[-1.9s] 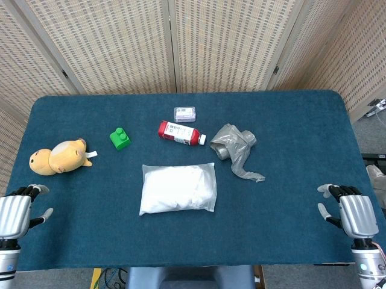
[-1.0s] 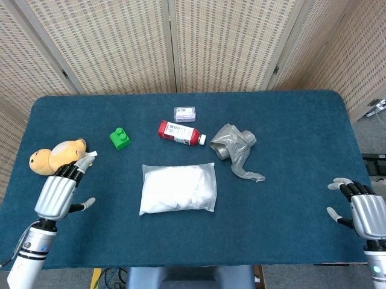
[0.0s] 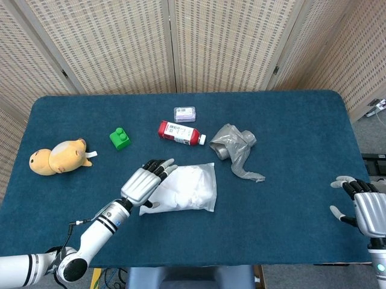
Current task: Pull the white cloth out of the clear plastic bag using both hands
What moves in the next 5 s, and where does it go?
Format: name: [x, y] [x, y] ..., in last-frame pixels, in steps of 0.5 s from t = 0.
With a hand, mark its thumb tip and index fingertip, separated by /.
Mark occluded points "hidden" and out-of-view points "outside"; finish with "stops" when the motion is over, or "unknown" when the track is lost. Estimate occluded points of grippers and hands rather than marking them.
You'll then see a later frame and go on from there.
clear plastic bag: [179, 188] [179, 188] [179, 188] [179, 188] [178, 187] [179, 185] [181, 182] [184, 181] [188, 179] stops
white cloth: [179, 189] [179, 189] [179, 189] [179, 189] [179, 188] [181, 185] [184, 182] [187, 181] [191, 179] stops
left robot hand: [159, 204]/[177, 167] [162, 208]/[183, 175] [164, 206]/[183, 175] [163, 206]/[179, 175] [164, 203]/[179, 176] [167, 199]/[180, 175] [170, 196]/[181, 175] [171, 195]/[184, 175] [175, 194]/[187, 175] [174, 193]/[186, 172] [174, 193]/[186, 172]
right robot hand: [331, 207]/[331, 185] [328, 208]/[328, 185] [326, 209]/[326, 187] [324, 209]/[323, 188] [321, 210]/[320, 188] [318, 209]/[316, 187] [310, 203]/[309, 182] [289, 191]/[288, 170] [261, 181]/[258, 160] [235, 178]/[230, 158] [226, 177]/[220, 157]

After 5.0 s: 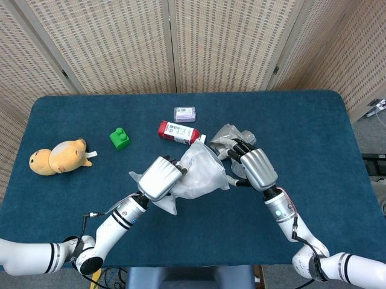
clear plastic bag: [187, 177] [186, 177] [185, 176] [184, 176] [182, 178] [174, 179] [174, 182] [184, 183] [191, 182] [194, 182] [195, 182]
white cloth: [190, 177] [189, 177] [188, 176] [187, 176] [184, 177] [178, 178] [178, 180] [187, 181] [195, 180] [199, 180] [200, 180]
left robot hand: [174, 193]/[186, 172] [174, 193]/[186, 172] [174, 193]/[187, 171] [174, 193]/[187, 171] [169, 193]/[182, 171] [156, 195]/[168, 171] [149, 199]/[163, 171] [151, 200]/[168, 168] [155, 207]/[169, 182] [164, 214]/[176, 196] [174, 218]/[185, 202]
right robot hand: [226, 177]/[220, 157] [222, 180]/[214, 156] [217, 182]/[210, 155] [213, 180]/[207, 156] [214, 174]/[208, 160] [210, 168]/[205, 158] [212, 166]/[207, 158] [219, 167]/[214, 158] [229, 167]/[225, 157] [233, 167]/[230, 157] [235, 167]/[232, 157]

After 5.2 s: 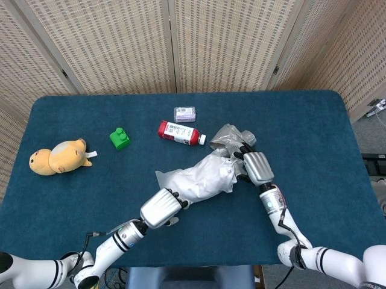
left robot hand: [177, 219]/[188, 204] [183, 222]/[194, 206] [183, 217]/[194, 207] [181, 214]/[191, 208] [179, 212]/[187, 207] [175, 212]/[182, 205] stops

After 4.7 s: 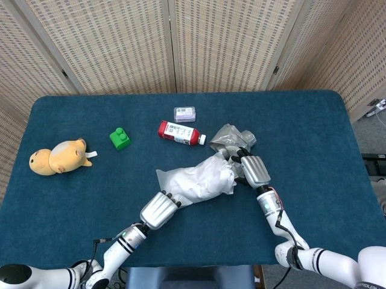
clear plastic bag: [195, 182] [195, 182] [195, 181] [192, 177] [185, 174] [176, 171] [161, 169] [146, 166] [139, 167] [139, 171] [140, 172]
white cloth: [200, 181] [200, 181] [201, 180] [206, 173] [208, 166] [212, 160] [221, 159] [226, 159] [226, 164] [225, 173] [226, 176]
left robot hand: [174, 211]/[180, 204] [173, 211]/[180, 205] [172, 210]/[178, 203] [163, 201]/[168, 194] [150, 193]/[155, 184] [139, 186]/[142, 177] [124, 179]/[127, 168] [109, 175]/[111, 163] [102, 179]/[107, 155] [101, 180]/[106, 146] [95, 175]/[94, 140]
right robot hand: [233, 170]/[230, 160] [233, 170]/[229, 160] [235, 167]/[232, 158] [237, 160]/[235, 148] [242, 152]/[240, 140] [249, 146]/[247, 133] [261, 143]/[259, 130] [268, 141]/[266, 129] [263, 148]/[263, 124] [259, 155]/[263, 122] [268, 164]/[272, 128]

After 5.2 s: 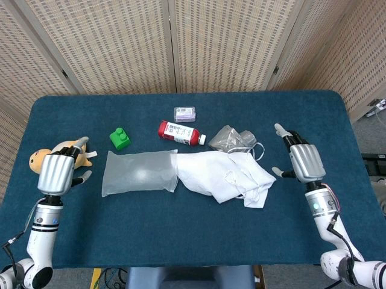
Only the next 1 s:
left robot hand: [90, 172]/[87, 138] [67, 178]/[65, 144] [55, 199]/[52, 165]
right robot hand: [273, 169]/[277, 132] [285, 187]/[286, 151] [297, 202]/[300, 165]

